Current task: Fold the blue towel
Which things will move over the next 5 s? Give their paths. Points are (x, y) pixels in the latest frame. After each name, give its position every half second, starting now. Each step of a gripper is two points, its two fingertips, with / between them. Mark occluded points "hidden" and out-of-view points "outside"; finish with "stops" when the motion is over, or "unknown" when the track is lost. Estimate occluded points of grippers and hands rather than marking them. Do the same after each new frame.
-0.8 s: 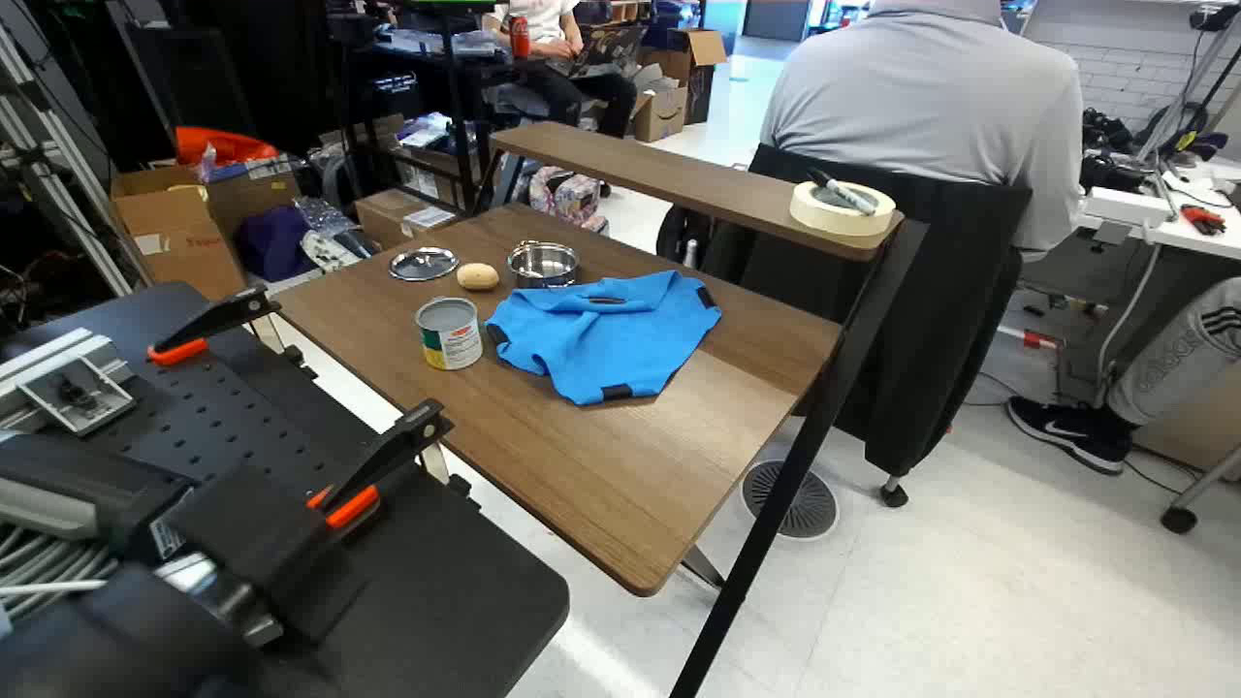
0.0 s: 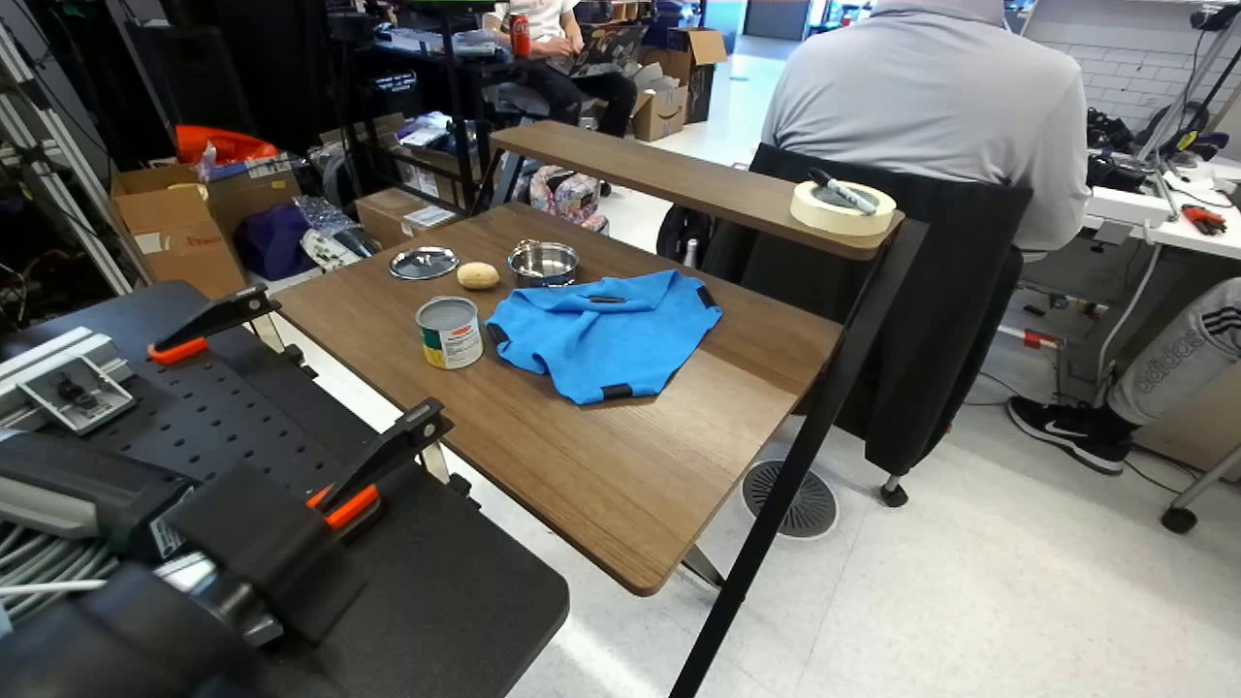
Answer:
gripper: outside outside (482, 2)/outside (557, 244)/(574, 207) (556, 232)/(572, 196) (576, 296)/(586, 255) (617, 389)/(620, 342) (623, 418)/(621, 373) (622, 412)/(623, 378) (632, 394)/(633, 387) (654, 398)/(654, 395)

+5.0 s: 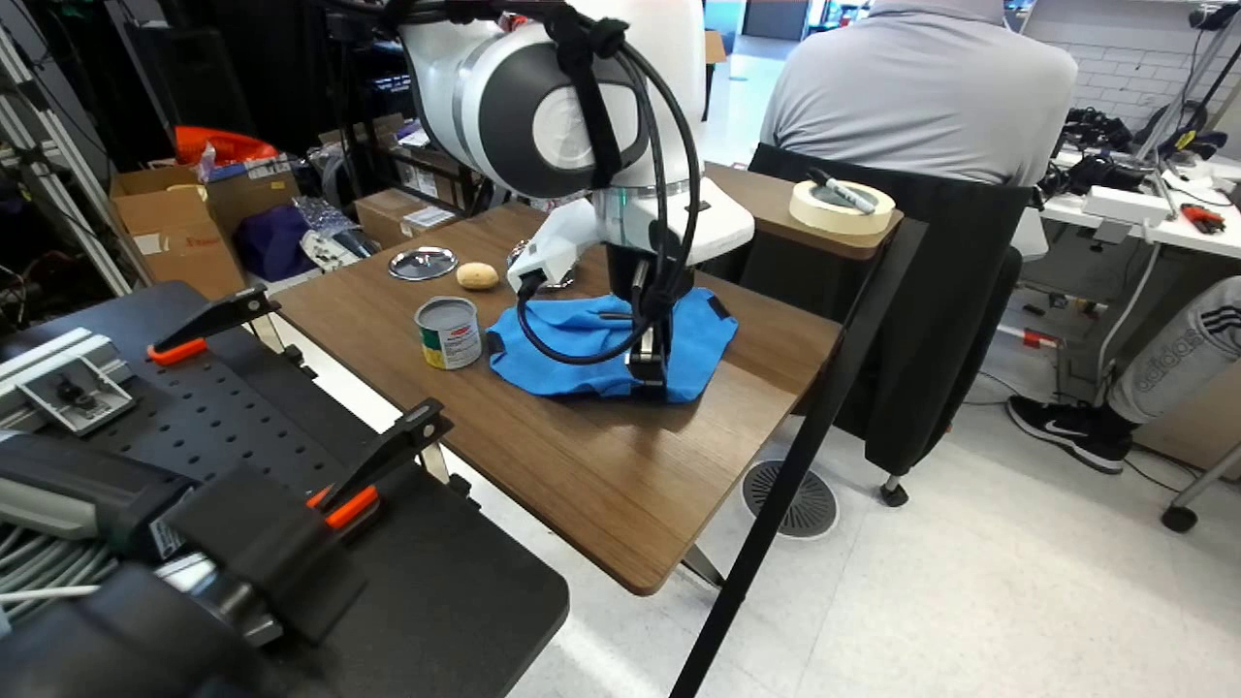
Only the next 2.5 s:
blue towel: (617, 347) (621, 346) (619, 332) (619, 321) (622, 339) (624, 344)
gripper: (654, 398)/(654, 395) (670, 360)/(670, 357) (625, 294)/(625, 292) (616, 271)/(616, 269) (623, 303)/(623, 301) (627, 323)/(627, 314)

